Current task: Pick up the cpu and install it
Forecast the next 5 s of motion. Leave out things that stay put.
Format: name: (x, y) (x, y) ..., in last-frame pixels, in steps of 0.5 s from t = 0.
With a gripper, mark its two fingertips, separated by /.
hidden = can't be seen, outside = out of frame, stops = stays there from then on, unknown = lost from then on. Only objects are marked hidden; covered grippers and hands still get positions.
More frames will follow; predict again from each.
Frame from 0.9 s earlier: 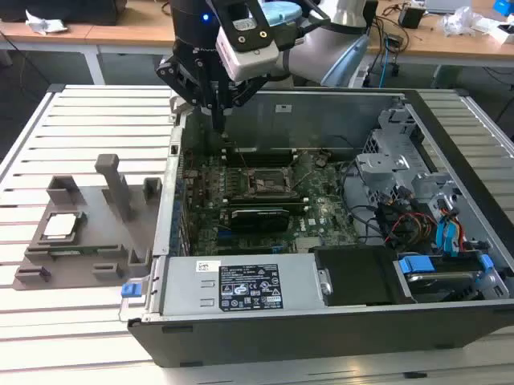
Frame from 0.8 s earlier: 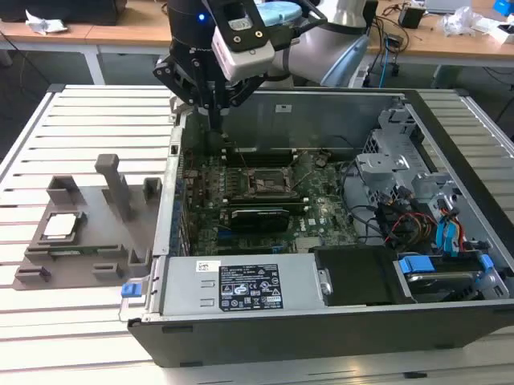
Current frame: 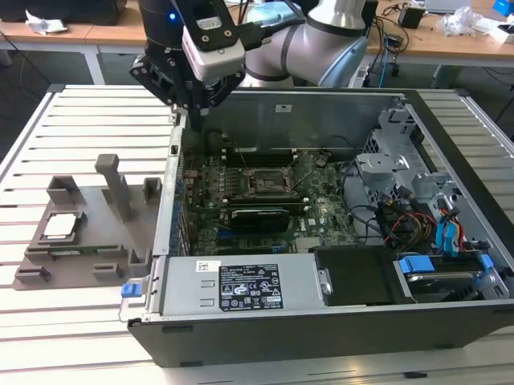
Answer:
gripper: (197, 130)/(196, 130) (184, 130)/(184, 130) (174, 130)/(174, 130) (165, 130)/(165, 130) (159, 130)/(158, 130) (152, 130)/(152, 130) (142, 130)/(141, 130) (132, 130)/(132, 130) (123, 130)/(123, 130) (111, 131)/(111, 131) (103, 131)/(102, 131)

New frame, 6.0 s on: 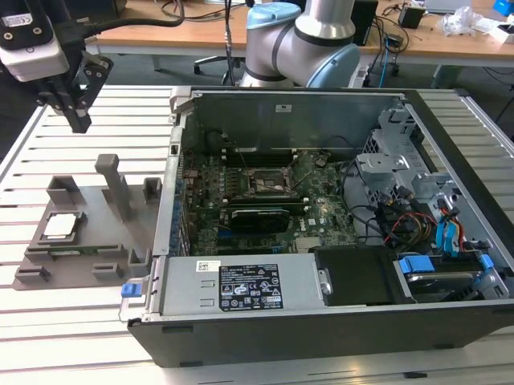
gripper: (84, 131)/(84, 131) (74, 131)/(74, 131) (65, 131)/(64, 131) (57, 131)/(56, 131) (48, 131)/(47, 131) (40, 131)/(39, 131) (30, 132)/(29, 132) (20, 132)/(19, 132) (12, 132)/(12, 132) (1, 132)/(1, 132) outside

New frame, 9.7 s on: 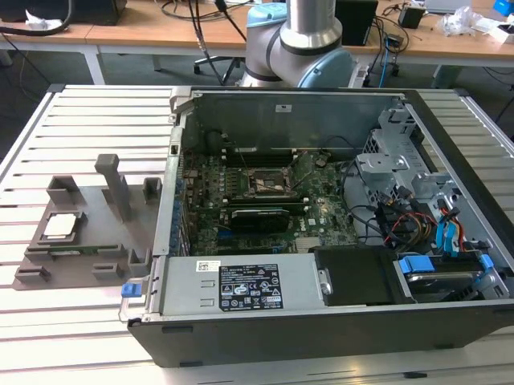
gripper: outside outside outside outside outside (4, 138)/outside (18, 137)/outside (19, 140)/outside (19, 140)/outside (20, 140)/outside (22, 144)/outside

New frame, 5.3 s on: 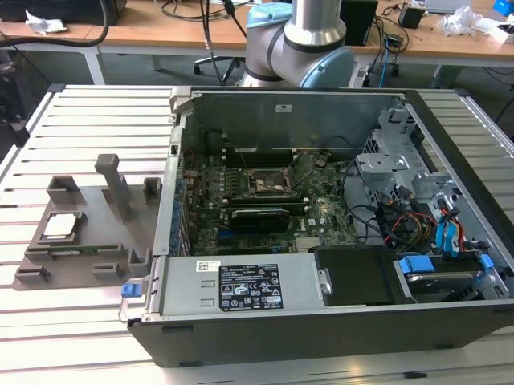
gripper: (23, 145)/outside (24, 147)/outside (25, 148)/outside (26, 150)/outside (27, 151)/outside (28, 153)/outside (29, 154)/outside (30, 156)/outside (31, 157)/outside (32, 159)/outside (33, 161)/outside

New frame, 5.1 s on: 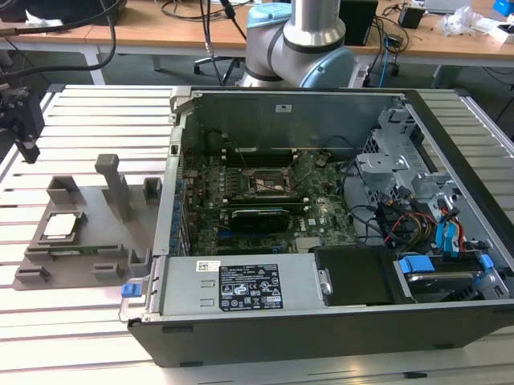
gripper: (34, 161)/outside (35, 163)/outside (36, 165)/outside (37, 167)/outside (38, 168)/outside (39, 170)/outside (40, 171)/outside (41, 172)/outside (42, 175)/(0, 176) (44, 177)/(2, 178) (45, 179)/(4, 180)

